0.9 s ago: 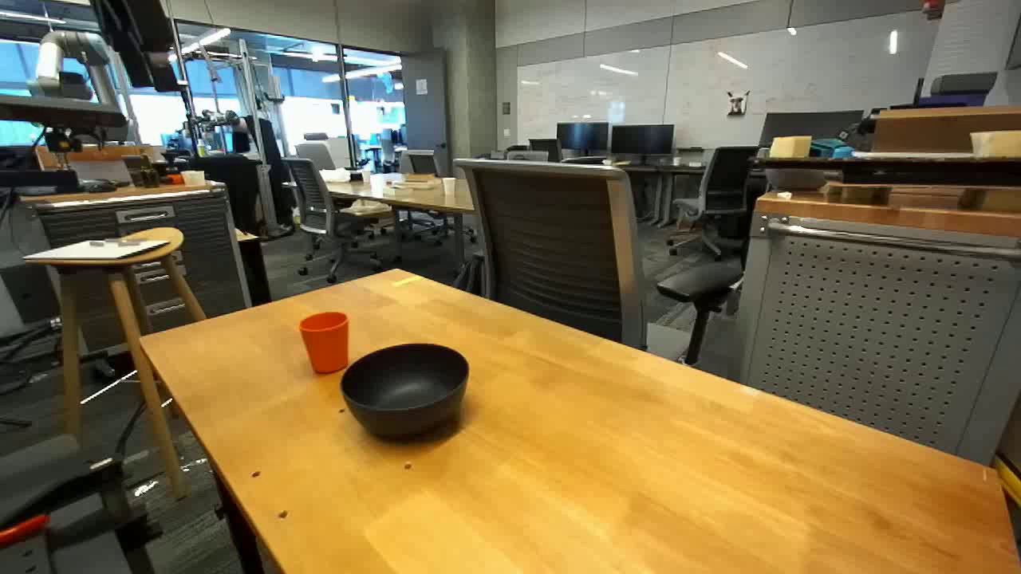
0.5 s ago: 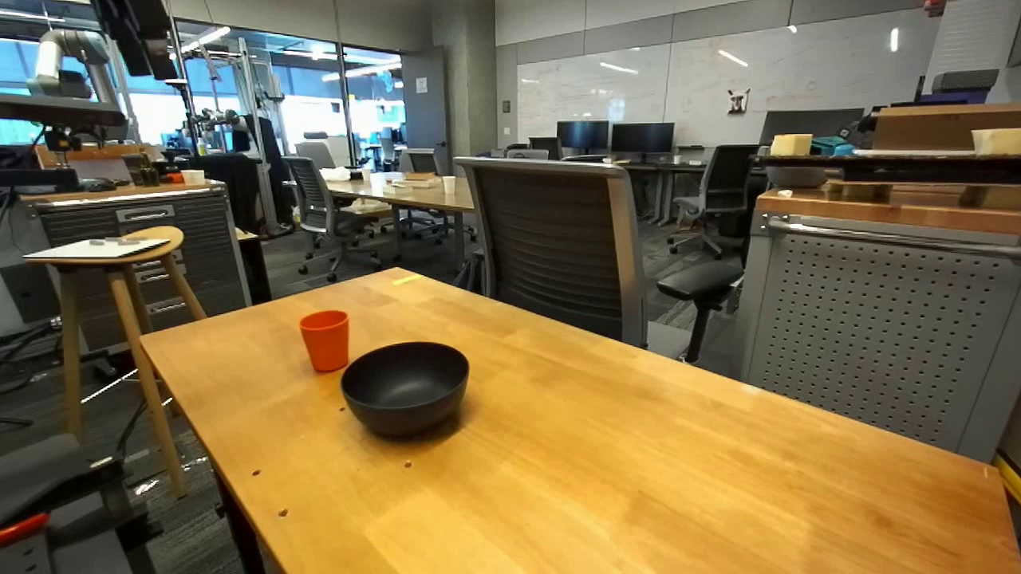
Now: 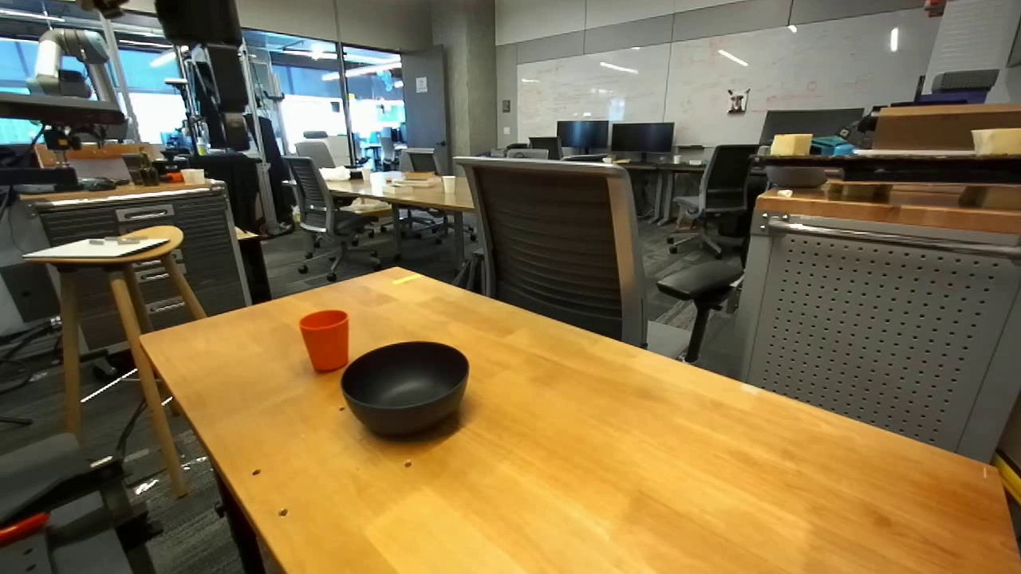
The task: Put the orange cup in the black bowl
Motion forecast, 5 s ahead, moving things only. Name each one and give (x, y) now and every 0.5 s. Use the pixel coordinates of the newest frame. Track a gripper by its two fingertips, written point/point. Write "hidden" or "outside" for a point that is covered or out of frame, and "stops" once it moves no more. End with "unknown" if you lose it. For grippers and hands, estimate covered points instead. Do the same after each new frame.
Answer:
orange cup: (325, 341) (325, 341) (325, 341) (325, 341) (325, 341) (320, 341) (324, 343) (333, 325) (338, 303) (346, 309) (368, 357)
gripper: (239, 148)/(223, 149) (303, 231)/(281, 225) (353, 300)/(332, 290) (346, 313)/(331, 297) (313, 322)/(301, 306) (306, 335)/(296, 321) (310, 334)/(306, 329) (324, 312)/(323, 311) (344, 269)/(344, 268) (339, 291)/(339, 291) (361, 346)/(362, 345)

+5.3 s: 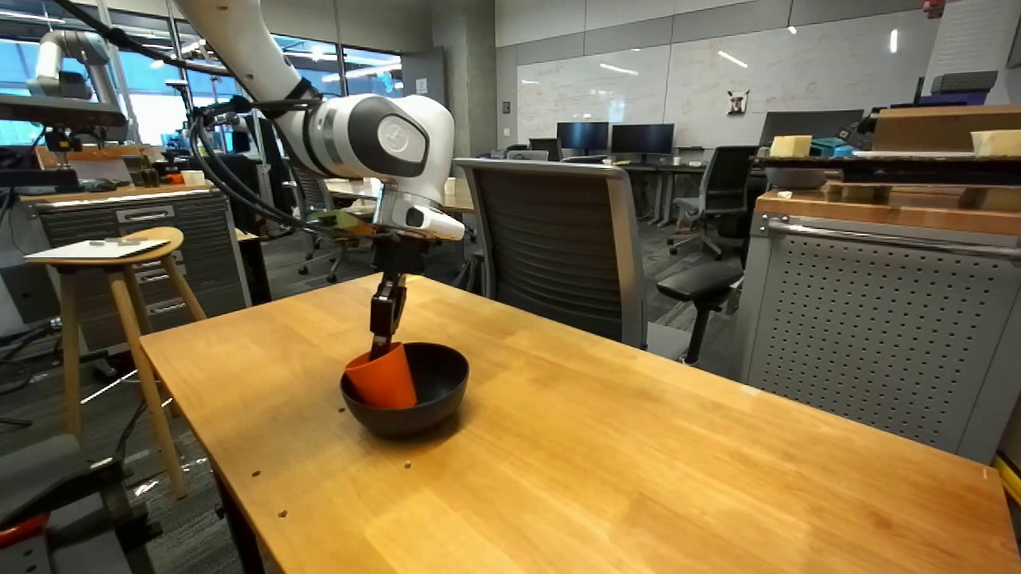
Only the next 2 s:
orange cup: (383, 378) (389, 375) (413, 373) (399, 376) (391, 378)
gripper: (379, 363)/(380, 362) (383, 353)/(386, 345) (349, 252)/(349, 244) (301, 180)/(285, 182) (327, 185)/(291, 186)

